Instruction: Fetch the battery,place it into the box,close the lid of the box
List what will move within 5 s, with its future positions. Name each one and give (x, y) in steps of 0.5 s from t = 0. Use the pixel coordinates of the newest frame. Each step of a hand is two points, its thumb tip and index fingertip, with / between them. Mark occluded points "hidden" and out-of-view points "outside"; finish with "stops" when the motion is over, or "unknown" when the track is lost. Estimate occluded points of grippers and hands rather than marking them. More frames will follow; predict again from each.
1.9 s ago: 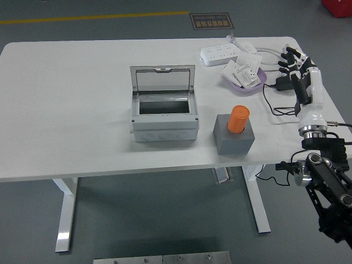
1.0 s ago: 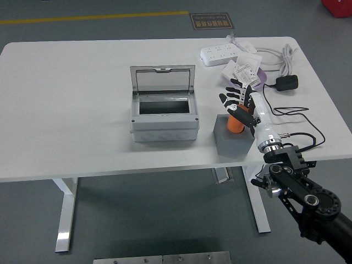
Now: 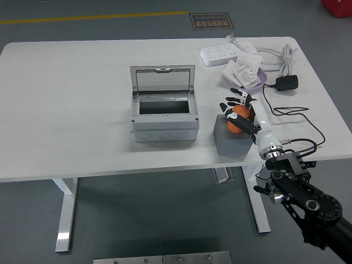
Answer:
orange cylindrical battery: (238, 119) (238, 119) (238, 119) (240, 121) (240, 121) (242, 114) (223, 103) (187, 93) (164, 88) (167, 89) (176, 91)
black and white robot hand: (221, 104)/(231, 89) (223, 110)/(232, 96) (223, 111)/(232, 98) (227, 120)/(230, 107) (229, 123)/(227, 111) (230, 112)/(228, 100) (207, 104)/(204, 92) (169, 100)/(165, 88) (147, 97)/(142, 85) (150, 96)/(147, 85) (158, 97)/(154, 88)
human hand on the left: outside (25, 5)/(29, 13) (59, 23)/(59, 28) (80, 35)/(78, 39) (87, 36)/(87, 39) (103, 35)/(102, 39) (122, 49)/(120, 60) (136, 74)/(130, 85) (139, 84)/(133, 95) (139, 86)/(133, 96) (141, 88)/(133, 98)
human hand on the right: outside outside (153, 8)/(158, 10) (166, 20)/(170, 23) (182, 34)/(188, 36) (199, 31)/(204, 34) (199, 35)/(202, 40) (191, 63)/(202, 69) (191, 79)/(203, 88) stops

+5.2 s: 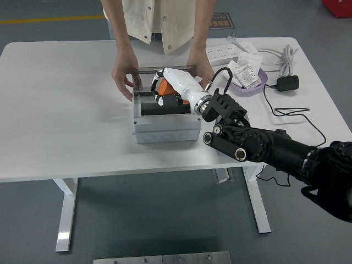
orange cylindrical battery: (174, 91) (174, 97) (170, 103) (165, 110) (166, 109) (164, 109) (164, 110) (159, 109) stops
transparent hinged box lid: (164, 80) (164, 80) (164, 80) (164, 80) (164, 80) (164, 80) (164, 80) (164, 80) (164, 81) (165, 83) (165, 89)
black and white robot hand: (155, 97)/(152, 89) (155, 102)/(152, 96) (151, 100)/(148, 86) (139, 99)/(138, 82) (125, 88)/(126, 68) (125, 63)/(127, 43) (128, 61)/(132, 42) (135, 65)/(140, 48) (141, 70)/(148, 54) (143, 82)/(150, 66) (142, 100)/(147, 81)
human hand on the right: (191, 81)/(202, 90) (191, 82)/(201, 92) (191, 83)/(201, 92) (189, 85)/(201, 93) (181, 90)/(195, 98) (164, 97)/(180, 108) (195, 90)/(201, 100) (181, 85)/(198, 100) (182, 87)/(198, 99) (184, 86)/(199, 98) (184, 86)/(201, 95)

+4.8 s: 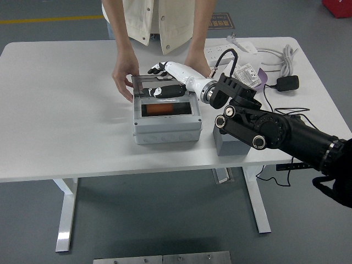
transparent hinged box lid: (165, 85) (166, 94) (167, 106) stops
black and white robot hand: (142, 91)/(148, 73) (141, 114)/(145, 92) (146, 121)/(149, 101) (170, 100)/(172, 76) (267, 76)/(253, 53) (291, 61)/(268, 42) (290, 58)/(267, 38) (296, 54)/(273, 31) (307, 49)/(287, 25) stops
human hand on the left: (141, 90)/(133, 99) (141, 90)/(133, 99) (141, 90)/(133, 99) (85, 37)/(92, 44) outside outside outside outside outside outside outside
human hand on the right: (184, 86)/(200, 96) (183, 86)/(201, 94) (181, 87)/(199, 95) (155, 45)/(164, 51) outside outside outside outside outside outside outside

